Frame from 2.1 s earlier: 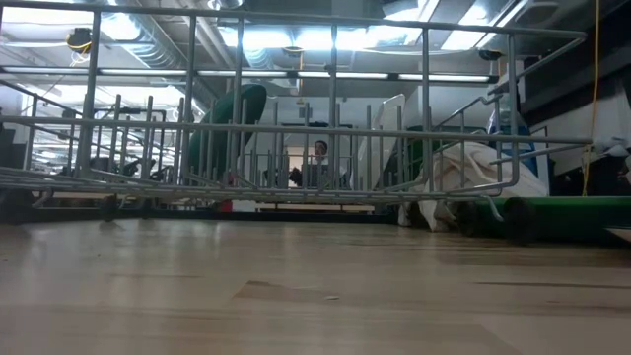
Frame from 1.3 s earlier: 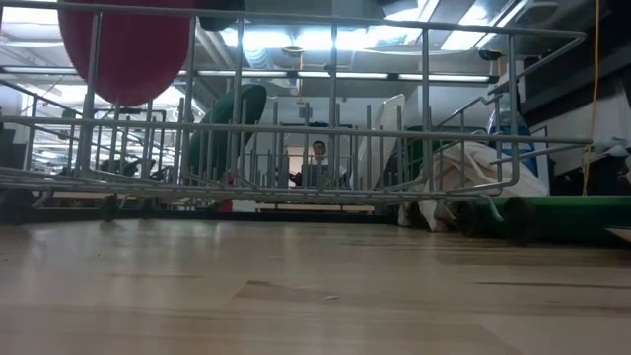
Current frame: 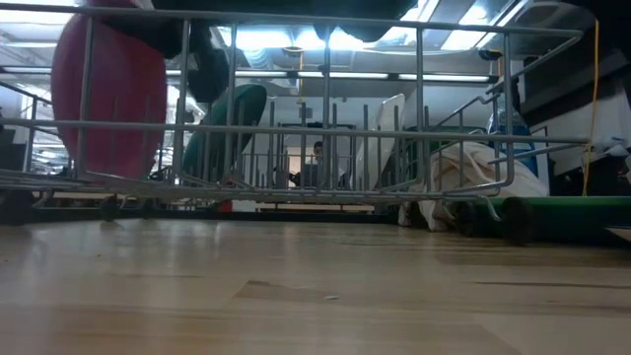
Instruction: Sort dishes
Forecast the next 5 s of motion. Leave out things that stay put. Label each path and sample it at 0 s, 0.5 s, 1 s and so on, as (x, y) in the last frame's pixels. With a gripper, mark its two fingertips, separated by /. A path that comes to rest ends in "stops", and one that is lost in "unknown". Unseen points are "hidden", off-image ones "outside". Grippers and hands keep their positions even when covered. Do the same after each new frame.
pink plate: (108, 89) (108, 94) (111, 95) (121, 96) (133, 100) (140, 103) stops
black robot gripper: (97, 18)/(104, 10) (95, 25)/(101, 17) (84, 32)/(74, 4) (109, 39)/(99, 5) (172, 47)/(158, 18) (247, 31)/(231, 17) (358, 0)/(343, 0) outside outside (629, 64)/(629, 44) (629, 86)/(629, 67)

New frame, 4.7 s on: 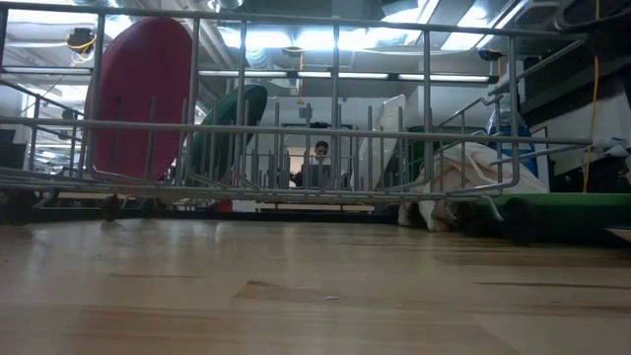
white plate: hidden hidden hidden hidden hidden hidden hidden hidden (560, 184) (566, 174) (570, 165)
black robot gripper: (629, 64)/(629, 44) (629, 101)/(629, 81) (629, 138)/(629, 118) (629, 155)/(629, 137) (629, 168)/(629, 150) (629, 180)/(629, 165) (629, 189)/(629, 176) (624, 188)/(622, 172) (618, 188)/(614, 167) (625, 159)/(623, 141) (629, 138)/(629, 122)

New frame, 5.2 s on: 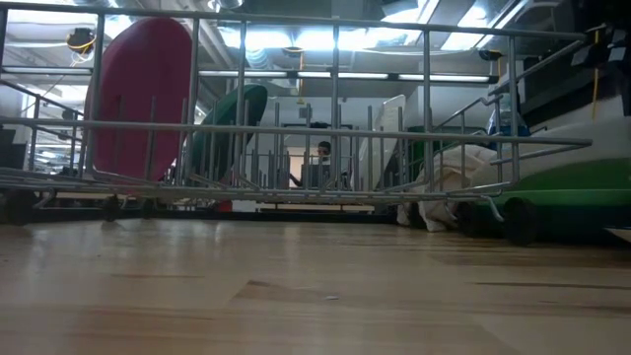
white plate: (570, 165) (570, 165) (570, 165) (565, 172) (556, 180) (548, 186) (549, 192) (550, 198) (547, 198) stops
black robot gripper: (629, 136)/(629, 120) (629, 136)/(629, 120) (629, 136)/(629, 120) (627, 156)/(625, 137) (615, 176)/(608, 155) (601, 185)/(591, 166) (600, 195)/(588, 179) (598, 205)/(586, 191) (597, 208)/(582, 194) stops

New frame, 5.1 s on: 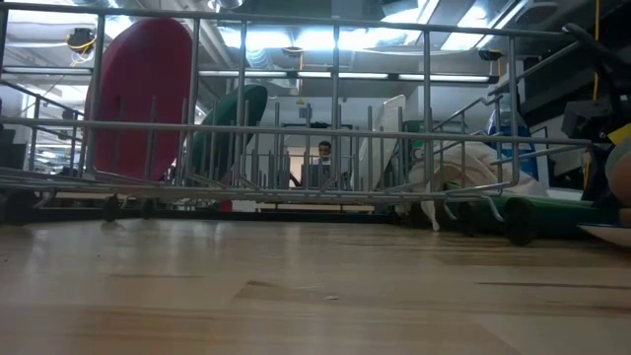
white plate: (544, 196) (544, 200) (552, 189) (572, 166) (584, 138) (600, 126) (616, 124) (621, 118) (605, 85) (588, 63) (571, 45)
black robot gripper: (596, 209)/(581, 199) (589, 204)/(581, 196) (600, 184)/(595, 174) (624, 131)/(618, 120) (629, 66)/(629, 57) outside outside outside outside outside outside

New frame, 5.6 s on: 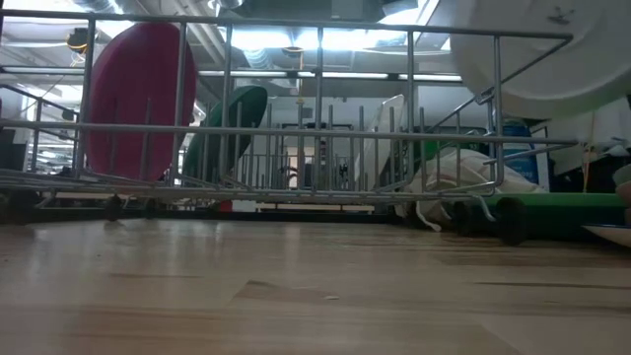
white plate: (550, 24) (500, 11) (452, 4) (416, 21) (379, 39) (349, 57) (344, 75) (349, 85) (347, 88) (343, 93) (342, 106)
black robot gripper: outside outside outside outside outside (359, 3)/(351, 3) (348, 19)/(340, 18) (350, 30)/(342, 30) (349, 31)/(341, 31) (345, 37)/(337, 37) (345, 50)/(335, 52)

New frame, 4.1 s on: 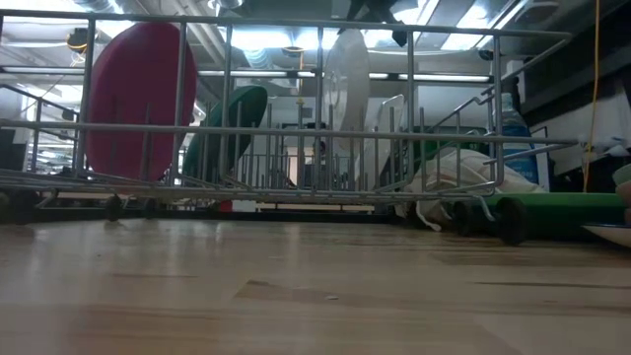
white plate: (347, 88) (342, 94) (342, 108) (343, 123) (345, 136) (348, 141) stops
black robot gripper: (349, 32)/(341, 32) (344, 38)/(336, 38) (345, 52)/(335, 54) (347, 67)/(336, 70) (352, 83)/(340, 86) (357, 93)/(342, 94) (358, 95)/(342, 95) (363, 94)/(351, 91) (374, 72)/(363, 68) outside outside

